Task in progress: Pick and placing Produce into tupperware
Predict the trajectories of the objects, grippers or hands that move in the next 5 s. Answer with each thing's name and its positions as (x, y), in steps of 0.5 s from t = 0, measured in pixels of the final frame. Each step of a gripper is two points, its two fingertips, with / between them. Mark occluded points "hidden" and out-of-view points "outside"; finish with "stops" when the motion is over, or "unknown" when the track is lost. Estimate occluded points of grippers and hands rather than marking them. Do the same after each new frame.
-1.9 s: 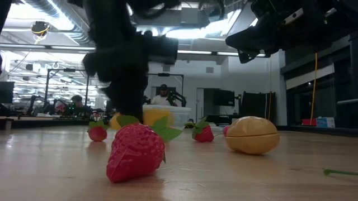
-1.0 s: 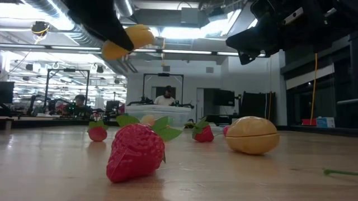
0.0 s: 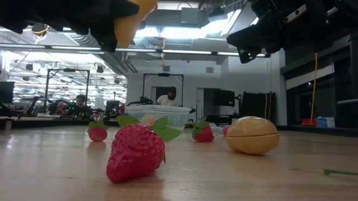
yellow toy produce: (135, 17) (147, 45) (157, 69) (164, 74) (170, 91) (172, 103) (169, 106) (167, 114) (165, 122) stops
robot's left gripper: (145, 23)/(140, 13) (157, 45)/(156, 38) (161, 82)/(164, 80) (166, 76)/(169, 73) (173, 100)/(177, 97) (172, 109)/(177, 106) (169, 110)/(174, 107) (167, 110)/(176, 105) (161, 84)/(169, 78) (151, 52)/(155, 41) (115, 14)/outside
robot's right gripper: (229, 40)/(228, 41) (229, 40)/(228, 41) (229, 40)/(227, 41) (225, 19)/(223, 20) (224, 16)/(223, 17) (224, 15)/(223, 16) (224, 15)/(223, 16) (224, 15)/(223, 16) (224, 15)/(223, 16) (225, 15)/(224, 16) outside

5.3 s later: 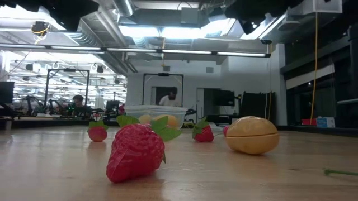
tan toy potato: (252, 135) (252, 135) (252, 135) (252, 135) (251, 135) (245, 135) (239, 135) (233, 135) (231, 135) (228, 135) (216, 125)
robot's left gripper: (98, 6)/outside (97, 6)/outside (96, 10)/outside (93, 23)/(69, 6) (93, 25)/(69, 8) stops
robot's right gripper: (228, 13)/(227, 15) (234, 19)/(229, 38) (235, 32)/(235, 55) (238, 55)/(251, 72) (237, 78)/(255, 92) (234, 94)/(256, 106) (239, 134)/(260, 136) (237, 133)/(250, 135) (229, 137)/(243, 139) (226, 152)/(237, 149) (222, 147)/(231, 145)

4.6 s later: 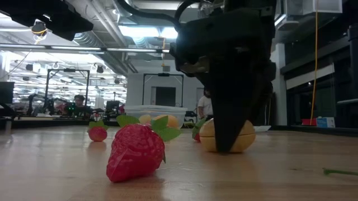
tan toy potato: (227, 135) (214, 123) (180, 51) (199, 0) hidden hidden hidden hidden (233, 9) (200, 36) (168, 63)
robot's left gripper: (92, 26)/(68, 9) (92, 26)/(68, 9) (90, 35)/(65, 20) (90, 35)/(66, 19) (91, 34)/(70, 17) (99, 35)/(81, 18) stops
robot's right gripper: (226, 151)/(236, 149) (214, 138)/(222, 138) (178, 58)/(185, 66) outside/(203, 7) outside outside outside outside (222, 14)/(220, 22) (180, 53)/(179, 58) (153, 66)/(153, 71)

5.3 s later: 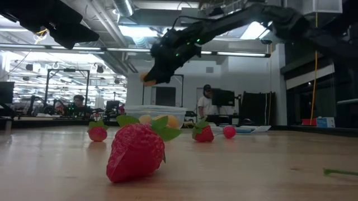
tan toy potato: (149, 79) (150, 90) (152, 99) (149, 103) (144, 121) stops
robot's left gripper: (98, 37)/(82, 20) (98, 38)/(82, 21) (98, 38)/(82, 21) (98, 38)/(82, 21) (98, 38)/(82, 21) (111, 45)/(104, 32) (115, 49)/(111, 37) (113, 47)/(106, 35) (100, 36)/(87, 21) (83, 25)/(61, 2) (77, 19)/outside
robot's right gripper: (144, 80)/(145, 85) (147, 92)/(148, 97) (149, 99)/(151, 105) (146, 99)/(150, 106) (149, 97)/(150, 100) (153, 76)/(153, 76) (142, 45)/(142, 45) (131, 27)/(131, 28) outside outside outside

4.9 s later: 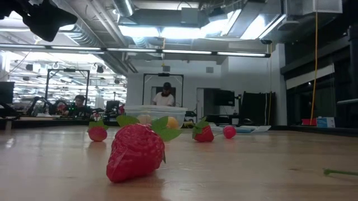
small red toy strawberry: (97, 132) (97, 132) (97, 132) (97, 132) (97, 132) (97, 132) (97, 132) (97, 132) (99, 132) (101, 132) (108, 132)
robot's left gripper: (76, 18)/outside (88, 23)/outside (97, 37)/(83, 14) (102, 55)/(86, 37) (113, 86)/(88, 93) (109, 107)/(78, 115) (117, 105)/(86, 112) (113, 124)/(87, 131) (107, 130)/(82, 136) (100, 132)/(91, 134) (98, 133)/(98, 133)
robot's right gripper: outside outside (230, 11)/(229, 12) (226, 16)/(225, 18) (230, 12)/(229, 13) (230, 17)/(229, 18) (229, 19)/(228, 20) stops

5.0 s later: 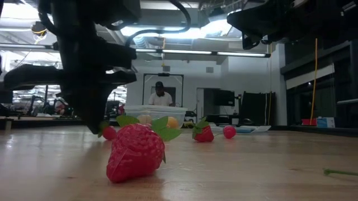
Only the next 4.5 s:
small red toy strawberry: (108, 132) (119, 96) (117, 46) (115, 15) hidden hidden (158, 44) (163, 71) (151, 92) (142, 103)
robot's left gripper: (98, 133)/(98, 133) (108, 105)/(108, 105) (108, 52)/(108, 52) (109, 20)/(109, 20) (113, 20)/(113, 20) (129, 13)/(129, 13) (159, 45)/(159, 45) (159, 76)/(159, 76) (145, 94)/(145, 94) (136, 104)/(136, 104)

